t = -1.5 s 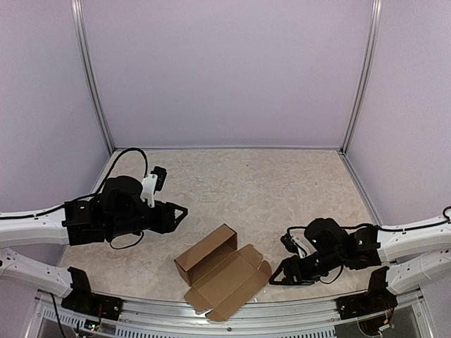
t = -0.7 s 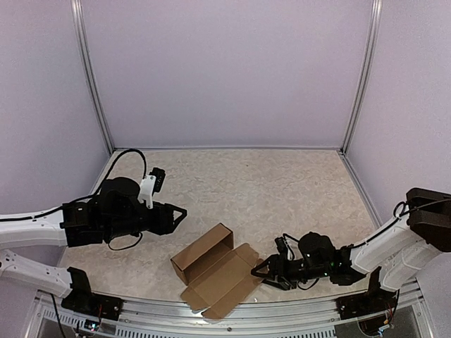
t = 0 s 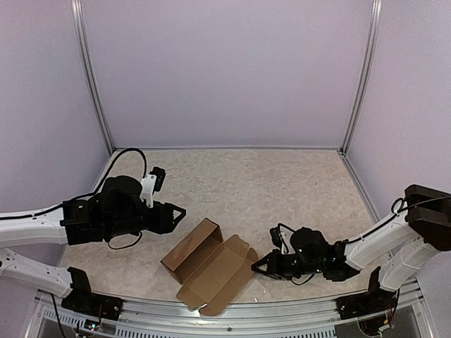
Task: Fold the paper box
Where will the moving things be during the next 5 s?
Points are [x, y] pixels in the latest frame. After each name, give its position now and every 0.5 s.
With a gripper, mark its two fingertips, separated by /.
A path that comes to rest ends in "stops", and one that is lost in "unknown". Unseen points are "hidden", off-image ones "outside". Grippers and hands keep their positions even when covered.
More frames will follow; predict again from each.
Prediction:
brown cardboard box: [209, 266] [218, 250] [227, 234] [255, 225] [259, 227] [252, 230] [244, 233] [236, 237] stops
robot's left gripper: [170, 209]/[185, 212] [162, 206]/[178, 209] [156, 194]/[171, 197] [153, 191]/[168, 194] [148, 192]/[162, 194] [146, 192]/[159, 195] [145, 192]/[159, 195] [149, 203]/[165, 207] [163, 221]/[178, 228] [173, 235]/[187, 245] [181, 234]/[193, 248]
robot's right gripper: [252, 268]/[252, 268] [252, 243]/[252, 243] [262, 206]/[262, 206] [281, 201]/[281, 201] [282, 193]/[282, 193] [261, 208]/[261, 208] [250, 207]/[249, 199] [252, 202]/[253, 182] [273, 210]/[283, 191] [280, 220]/[291, 207] [277, 221]/[288, 209]

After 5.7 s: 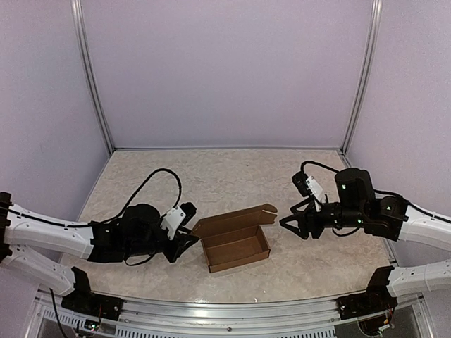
brown cardboard box: [233, 238] [233, 234] [233, 232] [233, 233] [233, 232] [234, 233] [235, 234] [234, 234] [232, 232] stops
robot's left gripper: [193, 233]/[197, 239] [195, 236]/[195, 236] [194, 238]/[194, 238] [194, 236]/[194, 237] [193, 237]/[193, 237] [193, 236]/[193, 236] [193, 235]/[193, 235] [192, 235]/[193, 235] [195, 229]/[195, 229] [201, 224]/[201, 224] [202, 225]/[202, 225]
robot's right gripper: [281, 222]/[292, 210] [280, 227]/[290, 215] [274, 214]/[284, 203] [263, 210]/[269, 202] [265, 210]/[266, 207] [269, 212]/[271, 210] [272, 212]/[273, 211] [271, 218]/[271, 218] [266, 216]/[267, 216] [262, 219]/[262, 219] [260, 220]/[260, 220]

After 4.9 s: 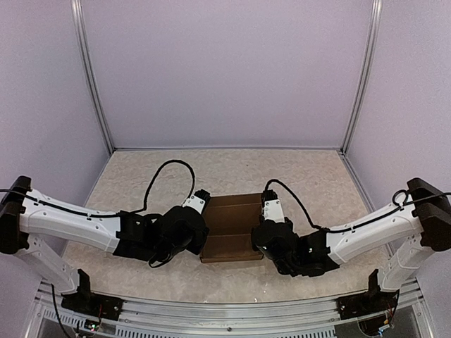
brown cardboard box: [232, 228] [231, 234] [233, 239] [235, 242] [240, 243] [245, 235] [248, 230] [249, 229] [250, 227] [252, 228] [255, 232]
robot's left gripper: [202, 225]/[202, 225] [202, 232]/[202, 232] [204, 238]/[204, 238] [204, 240]/[204, 240] [208, 239]/[208, 239] [214, 231]/[215, 231] [219, 223]/[220, 223] [221, 222]/[221, 222] [218, 225]/[225, 227] [209, 228]/[231, 237] [199, 225]/[227, 235]
robot's right gripper: [260, 218]/[260, 218] [259, 225]/[259, 225] [260, 231]/[260, 231] [257, 235]/[262, 235] [261, 235]/[279, 233] [276, 229]/[297, 223] [272, 187]/[290, 183] [250, 184]/[256, 183] [246, 192]/[248, 191] [251, 207]/[251, 207] [251, 210]/[251, 210]

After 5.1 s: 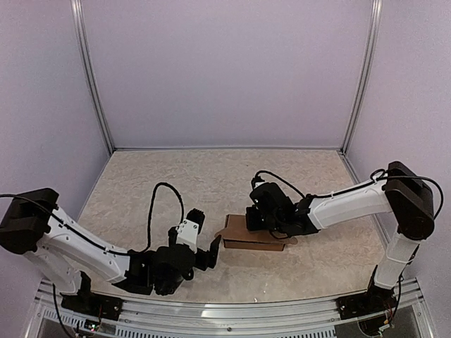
brown cardboard box: [256, 233] [256, 236] [255, 239] [256, 240] [257, 241] [258, 242] [258, 242] [256, 241] [252, 243] [245, 245] [242, 249]
robot's left gripper: [192, 226]/[220, 236] [186, 216]/[214, 227] [203, 214]/[228, 224] [217, 234]/[229, 238] [223, 238]/[231, 240] [222, 238]/[230, 239] [222, 237]/[230, 239] [221, 238]/[229, 240] [210, 241]/[218, 242] [201, 232]/[213, 234] [193, 232]/[207, 233]
robot's right gripper: [252, 212]/[252, 212] [254, 215]/[254, 215] [254, 216]/[254, 216] [254, 218]/[255, 218] [256, 212]/[260, 211] [275, 210]/[287, 206] [284, 237]/[296, 236] [278, 240]/[286, 241] [275, 234]/[283, 234] [273, 235]/[279, 235] [267, 235]/[270, 235]

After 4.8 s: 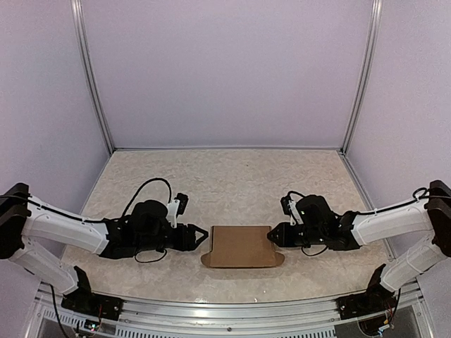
brown cardboard box: [242, 247] [244, 253] [244, 252] [245, 252] [247, 251] [247, 250] [245, 247] [236, 243] [222, 240] [215, 237] [207, 233]
robot's left gripper: [194, 232]/[207, 234] [198, 240]/[213, 239] [200, 249]/[214, 242] [209, 252]/[221, 242] [219, 249]/[226, 238] [221, 248]/[225, 239] [221, 246]/[225, 238] [206, 235]/[207, 226] [194, 236]/[191, 224] [191, 237]/[187, 222] [184, 231]/[178, 215]
robot's right gripper: [269, 235]/[272, 236] [268, 235]/[268, 235] [270, 235]/[270, 235] [272, 236]/[272, 236] [273, 236]/[273, 236] [274, 236]/[274, 236] [273, 232]/[280, 232] [269, 207]/[285, 196] [275, 217]/[286, 183] [276, 240]/[280, 195] [260, 260]/[265, 219]

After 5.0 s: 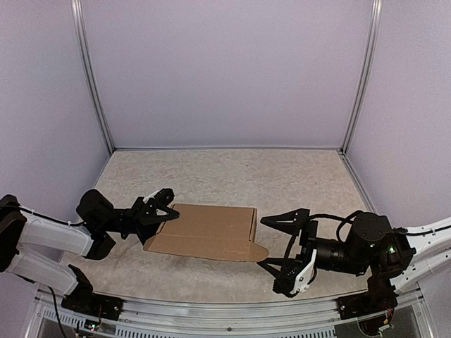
brown cardboard box: [206, 233] [203, 237] [198, 243] [197, 244] [208, 238] [221, 231] [234, 226] [231, 241] [228, 250] [227, 243] [225, 243]
robot's left gripper: [184, 231]/[177, 215] [181, 232]/[174, 217] [178, 234]/[169, 220] [175, 237]/[166, 224] [173, 229]/[161, 210] [150, 205]/[153, 194] [146, 205]/[155, 207] [164, 217]/[172, 227] [172, 227]/[173, 231] [166, 220]/[174, 227] [173, 225]/[185, 232]
robot's right gripper: [259, 260]/[263, 220] [251, 250]/[254, 216] [245, 242]/[246, 219] [243, 242]/[244, 223] [249, 241]/[251, 221] [264, 237]/[268, 214] [273, 247]/[278, 227] [271, 260]/[271, 244] [266, 270]/[263, 254] [261, 260]/[262, 246] [255, 261]/[258, 247]

